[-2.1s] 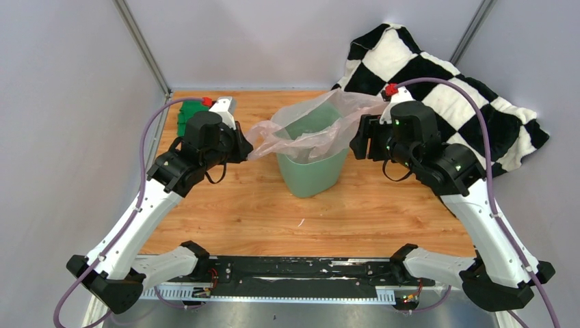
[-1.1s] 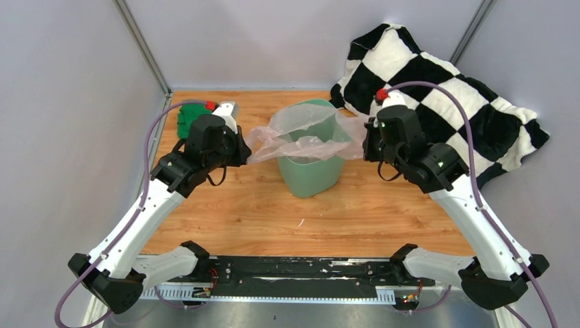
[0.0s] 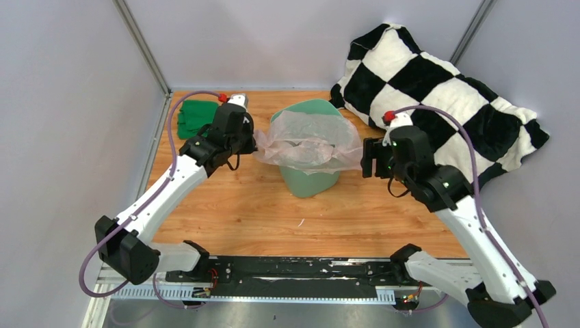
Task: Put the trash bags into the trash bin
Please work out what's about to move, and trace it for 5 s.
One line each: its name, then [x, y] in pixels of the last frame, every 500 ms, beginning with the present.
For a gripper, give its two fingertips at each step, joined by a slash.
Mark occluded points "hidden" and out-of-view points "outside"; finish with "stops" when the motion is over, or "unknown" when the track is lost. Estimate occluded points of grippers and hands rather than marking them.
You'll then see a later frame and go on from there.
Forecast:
translucent pink trash bag: [309, 144] [309, 144] [310, 145] [310, 145] [311, 143] [311, 133] [307, 132] stops
robot's left gripper: [255, 142]/[255, 142] [257, 138]/[257, 138] [256, 138]/[256, 138] [257, 137]/[257, 137] [258, 132]/[258, 132] [259, 130]/[259, 130] [259, 129]/[259, 129] [260, 137]/[260, 137] [261, 147]/[261, 147] stops
robot's right gripper: [363, 161]/[387, 158] [339, 145]/[361, 132] [343, 133]/[367, 119] [328, 144]/[342, 131] [338, 110]/[338, 110] [340, 96]/[340, 96] [336, 87]/[336, 87] [334, 96]/[336, 96] [335, 99]/[343, 97] [338, 96]/[361, 92] [327, 115]/[352, 108]

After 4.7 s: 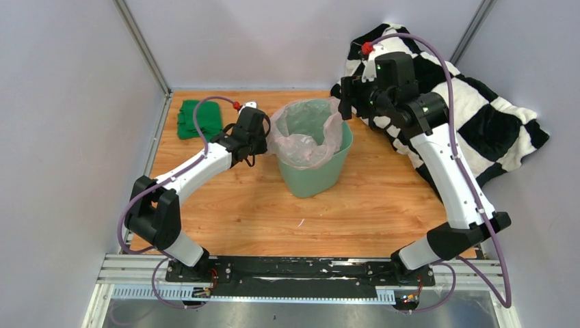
translucent pink trash bag: [305, 134] [305, 134] [313, 134] [313, 135] [312, 137] [311, 138] [312, 139] [312, 141] stops
robot's left gripper: [264, 146]/[264, 146] [264, 146]/[264, 146] [265, 147]/[265, 147] [265, 146]/[265, 146] [261, 149]/[262, 149] [260, 153]/[260, 153] [262, 157]/[262, 157] [262, 159]/[262, 159] [261, 161]/[261, 161] [260, 163]/[260, 163] [255, 163]/[263, 161]
robot's right gripper: [339, 108]/[364, 103] [330, 119]/[343, 115] [369, 136]/[369, 136] [371, 156]/[371, 156] [362, 159]/[362, 159] [357, 162]/[357, 162] [355, 166]/[355, 166] [355, 169]/[355, 169] [359, 170]/[359, 170] [361, 170]/[361, 170] [363, 168]/[372, 169]

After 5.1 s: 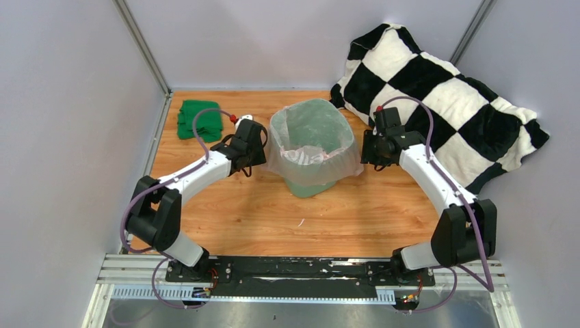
robot's left gripper: [255, 159]/[263, 157] [250, 156]/[264, 153] [238, 154]/[263, 149] [231, 149]/[258, 145] [236, 148]/[262, 144] [238, 149]/[264, 145] [240, 151]/[266, 148] stops
robot's right gripper: [363, 161]/[374, 162] [368, 145]/[382, 147] [337, 116]/[350, 113] [306, 140]/[309, 139] [308, 156]/[310, 155] [311, 166]/[312, 166] [312, 175]/[314, 175] [309, 180]/[316, 177] stops

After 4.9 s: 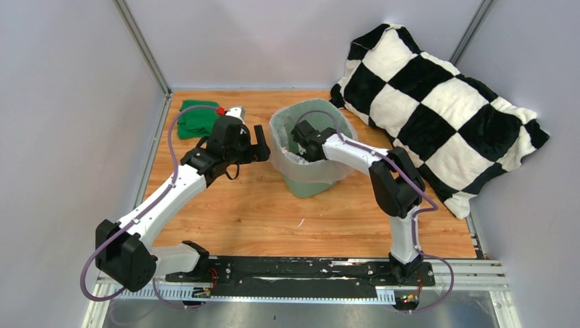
robot's left gripper: [244, 154]/[269, 150] [244, 153]/[270, 150] [248, 148]/[273, 144] [258, 142]/[280, 136] [261, 148]/[283, 143] [261, 149]/[284, 144] [262, 149]/[284, 144] [263, 149]/[285, 144] [263, 142]/[286, 137] [268, 146]/[291, 145] [275, 158]/[299, 159]
robot's right gripper: [307, 184]/[318, 179] [308, 180]/[319, 175] [311, 183]/[322, 178] [311, 182]/[322, 178] [310, 178]/[321, 173] [309, 170]/[320, 165] [310, 167]/[322, 163] [307, 165]/[320, 160] [309, 173]/[321, 168] [306, 167]/[319, 162] [305, 165]/[319, 160]

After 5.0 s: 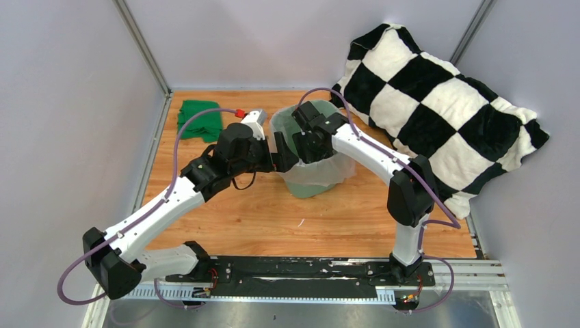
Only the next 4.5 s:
robot's left gripper: [275, 158]/[298, 159] [273, 158]/[298, 159] [274, 158]/[298, 158] [274, 158]/[298, 158] [274, 157]/[298, 158] [270, 140]/[295, 141] [241, 132]/[269, 134] [228, 144]/[257, 147] stops
robot's right gripper: [305, 165]/[319, 160] [304, 163]/[321, 158] [304, 161]/[320, 156] [304, 153]/[319, 149] [305, 146]/[320, 142] [314, 132]/[334, 127] [349, 139]/[378, 132] [364, 148]/[396, 142] stops

